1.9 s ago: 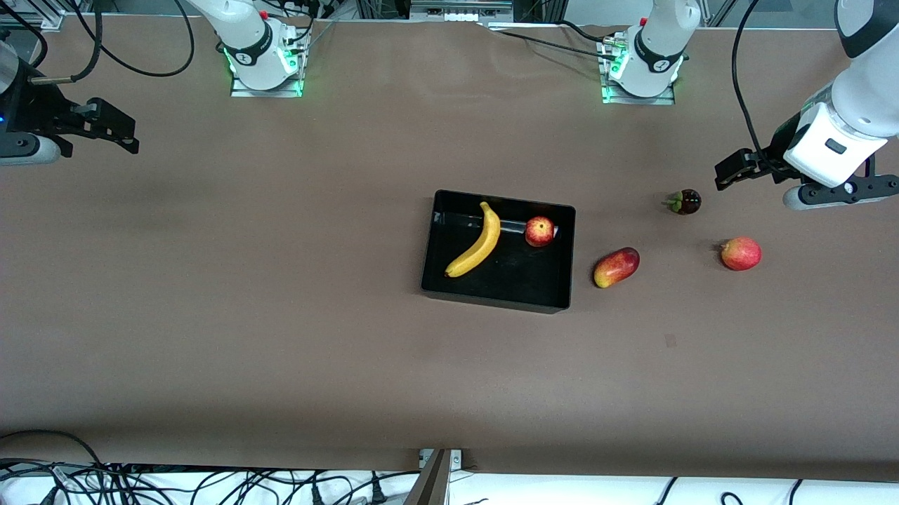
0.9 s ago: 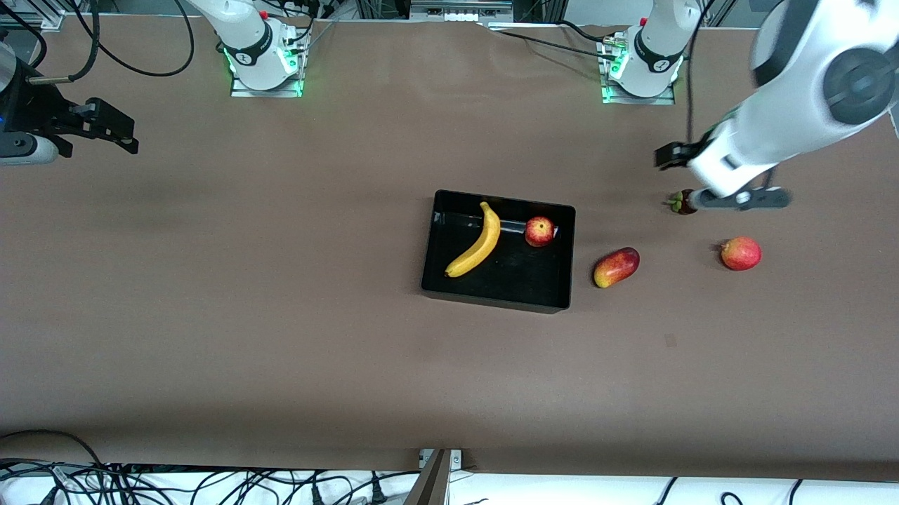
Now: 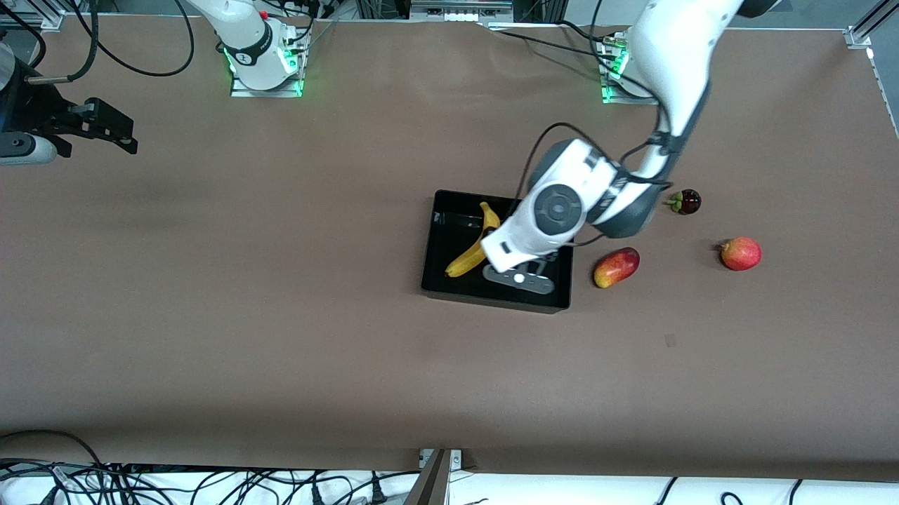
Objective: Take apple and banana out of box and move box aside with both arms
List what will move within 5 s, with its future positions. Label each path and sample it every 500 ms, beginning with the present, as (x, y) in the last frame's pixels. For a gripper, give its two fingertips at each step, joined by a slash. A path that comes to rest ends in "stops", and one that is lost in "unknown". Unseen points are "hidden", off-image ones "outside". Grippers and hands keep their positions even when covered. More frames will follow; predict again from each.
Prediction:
yellow banana: (478, 243) (478, 243) (480, 251) (485, 257) (540, 272) (627, 263) (642, 266) (656, 270) (667, 274) stops
robot's left gripper: (494, 245)/(533, 255) (466, 244)/(501, 255) (479, 251)/(496, 256) (484, 252)/(497, 256) (538, 268)/(554, 270) (630, 262)/(646, 264) (679, 275)/(694, 278) (658, 269)/(684, 276) (593, 239)/(634, 256) (516, 223)/(554, 218) (514, 237)/(550, 229)

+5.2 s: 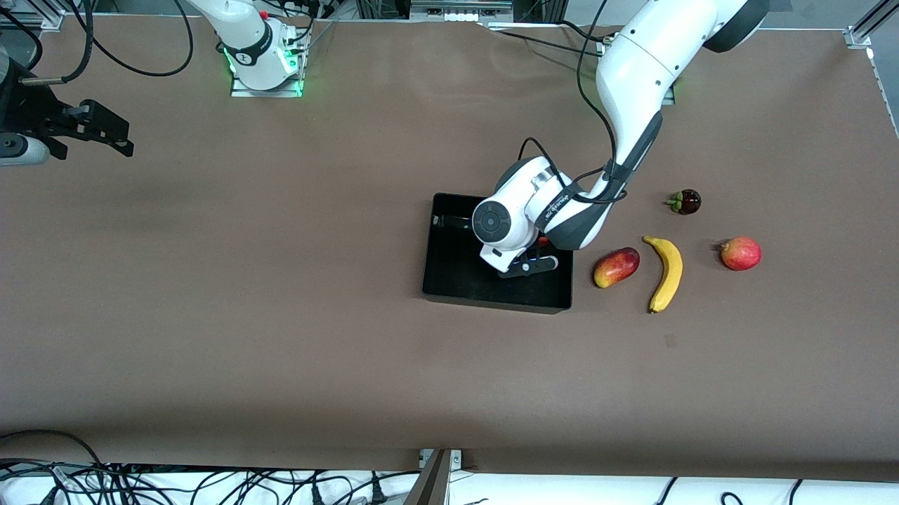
small red apple: (539, 231) (539, 231) (537, 233) hidden (691, 282) hidden (714, 312) stops
robot's left gripper: (517, 237)/(552, 230) (524, 235)/(551, 230) (526, 236)/(556, 229) (617, 260)/(653, 262) (698, 299)/(732, 311) (705, 311)/(740, 329) (690, 293)/(728, 313) (738, 246)/(791, 265) (748, 216)/(807, 221) (753, 196)/(807, 196) (746, 196)/(798, 193)
robot's right gripper: (67, 153)/(128, 151) (67, 154)/(128, 151) (66, 155)/(127, 153) (65, 156)/(126, 154) (86, 166)/(144, 161) (112, 170)/(168, 162) (195, 185)/(246, 171) (312, 213)/(358, 209) (383, 224)/(423, 231) (411, 223)/(446, 232) (420, 229)/(430, 231)

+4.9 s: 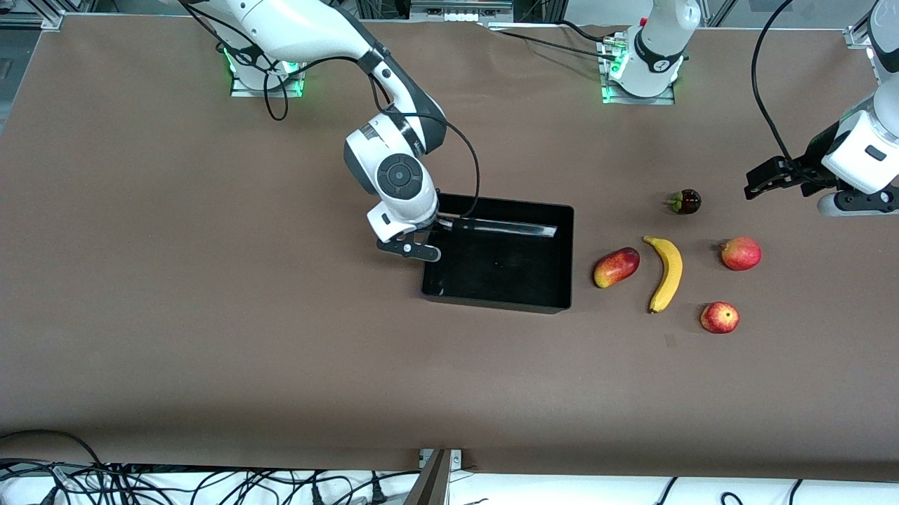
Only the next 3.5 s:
black rectangular box: (499, 252) (469, 263) (393, 265) (315, 266) (269, 266) stops
robot's left gripper: (747, 196)/(800, 193) (731, 194)/(783, 190) (737, 193)/(790, 189) (733, 185)/(787, 182) stops
robot's right gripper: (419, 228)/(433, 231) (398, 236)/(400, 237) (297, 254)/(300, 254) (203, 253)/(206, 252) (194, 252)/(196, 252) (203, 249)/(207, 249) (182, 254)/(206, 252) (110, 211)/(161, 203)

